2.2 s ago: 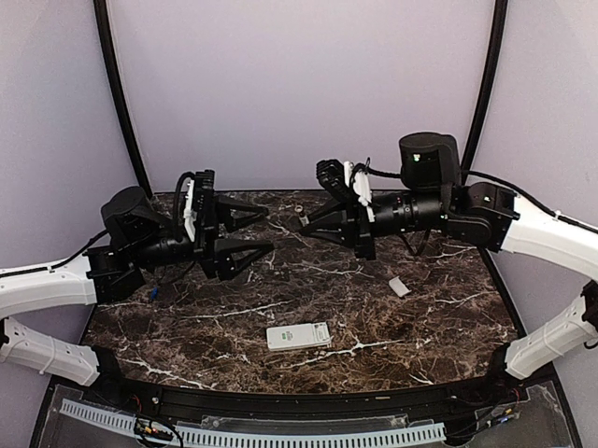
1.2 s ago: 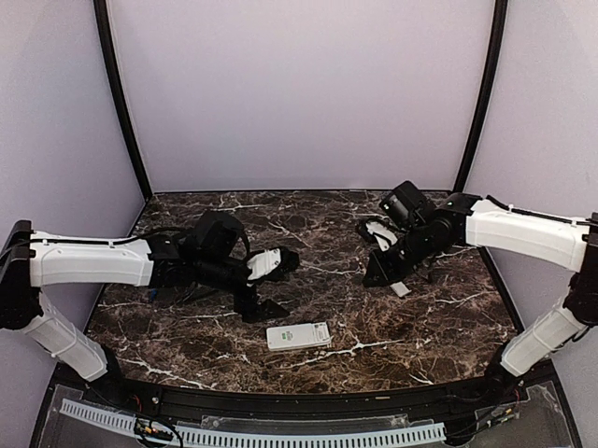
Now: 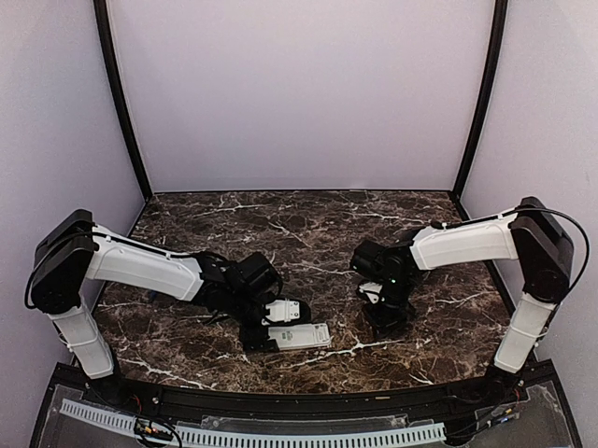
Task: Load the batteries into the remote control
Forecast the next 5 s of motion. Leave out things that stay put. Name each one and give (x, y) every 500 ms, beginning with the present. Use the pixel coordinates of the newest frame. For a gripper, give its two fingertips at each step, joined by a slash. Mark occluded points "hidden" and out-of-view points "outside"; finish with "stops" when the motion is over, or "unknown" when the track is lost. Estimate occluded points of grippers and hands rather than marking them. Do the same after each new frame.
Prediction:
white remote control: (298, 336) (298, 336) (298, 336) (300, 335) (303, 332) (304, 330) (303, 327) (302, 326) (307, 329) (317, 333) (333, 336)
robot's left gripper: (276, 318)/(277, 351) (278, 321)/(279, 353) (279, 322)/(280, 352) (282, 328)/(285, 348) (283, 328)/(290, 347) (281, 324)/(292, 345) (277, 324)/(290, 342) (276, 324)/(289, 344) (275, 327)/(285, 344) (292, 331)/(298, 351) (308, 328)/(314, 349)
robot's right gripper: (376, 338)/(383, 335) (372, 340)/(383, 335) (365, 338)/(383, 330) (369, 332)/(377, 329) (365, 327)/(367, 326) (361, 328)/(369, 325) (365, 327)/(368, 325) (366, 326)/(368, 326) (363, 326)/(364, 325) (355, 327)/(356, 327) (363, 341)/(364, 341)

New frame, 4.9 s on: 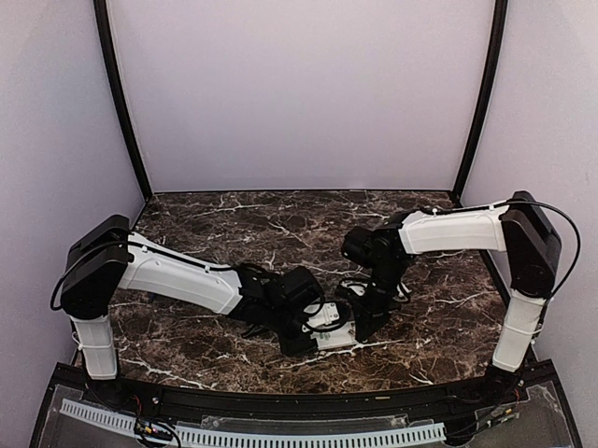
robot's left gripper: (308, 329)/(314, 350) (309, 328)/(314, 349) (309, 329)/(314, 349) (309, 329)/(314, 350) (309, 330)/(314, 351) (310, 329)/(315, 350) (309, 329)/(315, 350) (309, 329)/(315, 351) (301, 303)/(314, 336) (197, 234)/(228, 235) (153, 239)/(183, 244)
robot's right gripper: (360, 339)/(361, 339) (367, 339)/(368, 339) (362, 337)/(364, 337) (358, 335)/(359, 335) (354, 326)/(354, 326) (350, 318)/(350, 318) (357, 330)/(360, 330) (357, 335)/(357, 335) (351, 321)/(351, 321) (355, 300)/(357, 299) (354, 297)/(359, 296)

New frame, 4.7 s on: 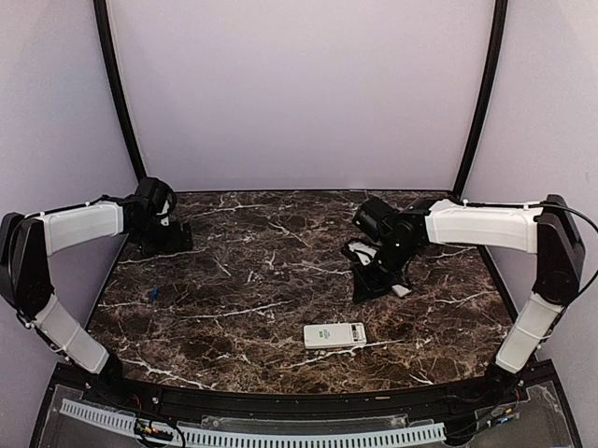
blue battery: (153, 293) (153, 293) (153, 293) hidden hidden (313, 238) (323, 238) (328, 237) (331, 245) (330, 242) hidden
robot's left gripper: (161, 250)/(194, 245) (143, 265)/(171, 274) (140, 286)/(162, 291) (152, 298)/(155, 298) (177, 274)/(179, 274) (297, 237)/(298, 238) (325, 239)/(326, 241) (327, 242)/(328, 244) (331, 252)/(332, 254) (328, 248)/(329, 250) (316, 287)/(316, 289)
robot's right gripper: (355, 301)/(359, 300) (355, 296)/(360, 294) (356, 297)/(361, 295) (359, 296)/(364, 294) (359, 287)/(364, 284) (357, 214)/(362, 212) (353, 210)/(358, 208) (349, 218)/(354, 215) (347, 225)/(352, 221) (346, 231)/(353, 230) (385, 246)/(396, 246)

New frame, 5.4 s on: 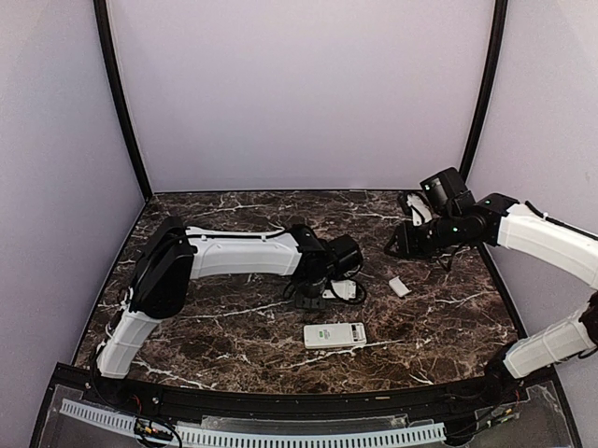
white remote control: (335, 336) (335, 336) (335, 336) (335, 336) (335, 336) (335, 336) (334, 335) (334, 334) (331, 328) (325, 324) (322, 322)
dark metallic battery: (355, 332) (355, 332) (355, 332) (355, 332) (355, 332) (355, 332) (355, 332) (354, 331) (351, 323) (344, 318) (341, 315)
blue battery: hidden (313, 288) (313, 288) hidden hidden (356, 266) (359, 273) (364, 283) (360, 285) (349, 297) (344, 306)
robot's left gripper: (313, 291)/(311, 306) (315, 279)/(318, 302) (246, 222)/(273, 240) (232, 231)/(263, 239) (232, 232)/(261, 242) (287, 270)/(303, 304) (312, 311)/(316, 347) (315, 323)/(317, 346) (306, 321)/(314, 340) (297, 316)/(308, 339) (297, 319)/(309, 343)
robot's right gripper: (385, 250)/(396, 251) (371, 246)/(382, 245) (324, 250)/(334, 244) (304, 292)/(311, 281) (309, 288)/(310, 287) (335, 275)/(336, 274) (362, 275)/(364, 275) (360, 276)/(361, 275) (355, 271)/(356, 271) (342, 284)/(343, 284) (342, 297)/(343, 297)

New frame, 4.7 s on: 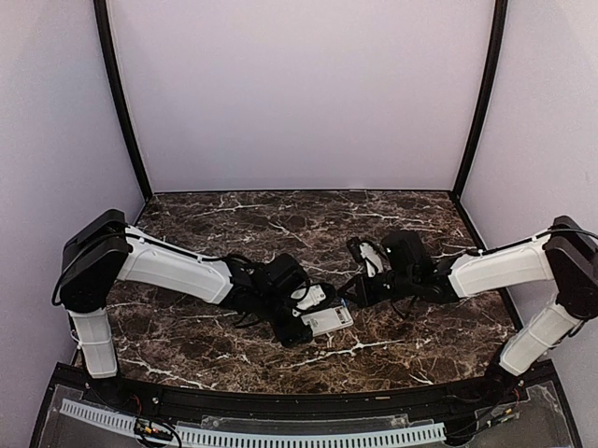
robot's left gripper: (297, 317)/(309, 340) (300, 320)/(310, 344) (305, 317)/(314, 341) (308, 314)/(317, 338) (308, 313)/(314, 331) (307, 311)/(313, 329) (307, 310)/(313, 328) (307, 308)/(313, 327) (307, 308)/(314, 327) (288, 234)/(309, 249) (277, 254)/(299, 266)
robot's right gripper: (339, 292)/(340, 292) (343, 297)/(344, 297) (339, 301)/(340, 301) (337, 302)/(338, 301) (336, 301)/(336, 301) (341, 300)/(342, 300) (339, 302)/(340, 301) (348, 309)/(349, 309) (350, 288)/(352, 287) (354, 253)/(360, 251) (362, 257)/(370, 256)

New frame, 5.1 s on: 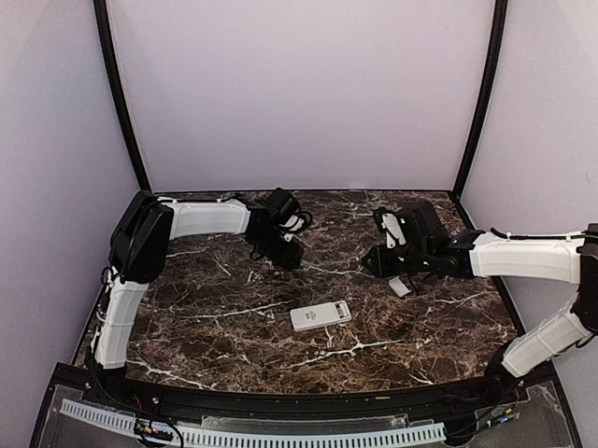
blue battery: hidden hidden (324, 295) (337, 342) (336, 359) (334, 361) (334, 360) (334, 360) (334, 360) (335, 360) (338, 357)
robot's left gripper: (278, 255)/(297, 266) (289, 265)/(290, 266) (319, 295)/(320, 297) (338, 343)/(337, 345) (340, 344)/(328, 364) (343, 318)/(332, 355) (262, 223)/(287, 237) (254, 232)/(282, 241) (256, 235)/(283, 244) (257, 235)/(283, 244) (259, 235)/(285, 249)
robot's right gripper: (363, 261)/(371, 260) (365, 259)/(373, 258) (385, 251)/(395, 250) (389, 257)/(399, 256) (389, 263)/(398, 263) (385, 272)/(395, 271) (334, 330)/(348, 319) (319, 360)/(327, 347) (322, 361)/(326, 353) (325, 359)/(326, 357) (330, 346)/(331, 344)

